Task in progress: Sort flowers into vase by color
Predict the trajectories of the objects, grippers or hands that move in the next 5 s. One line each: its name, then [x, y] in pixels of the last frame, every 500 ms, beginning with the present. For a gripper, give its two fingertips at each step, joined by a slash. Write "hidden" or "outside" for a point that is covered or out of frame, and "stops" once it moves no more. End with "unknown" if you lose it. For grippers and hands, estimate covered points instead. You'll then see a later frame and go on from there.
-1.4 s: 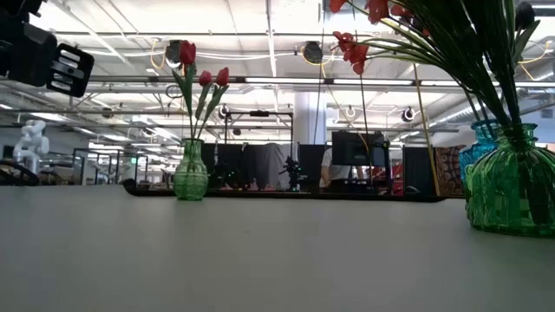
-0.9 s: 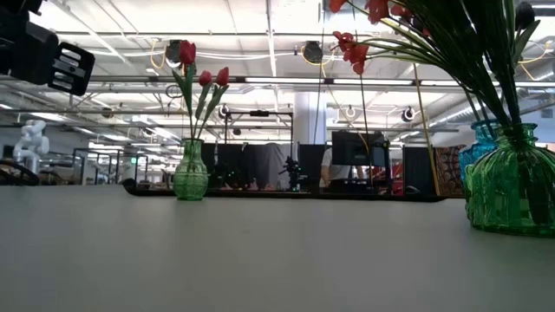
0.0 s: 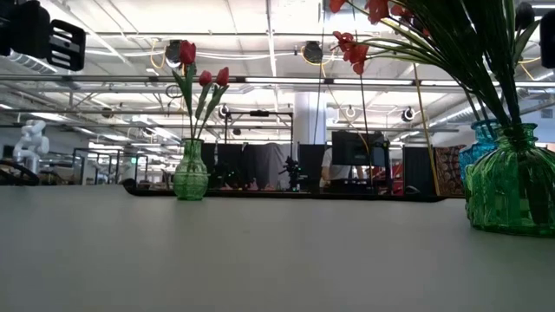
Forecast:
robot's left gripper: [27, 6]/outside [58, 30]/[24, 17] [63, 41]/[31, 30] stops
robot's right gripper: outside outside outside outside/[547, 59] stops

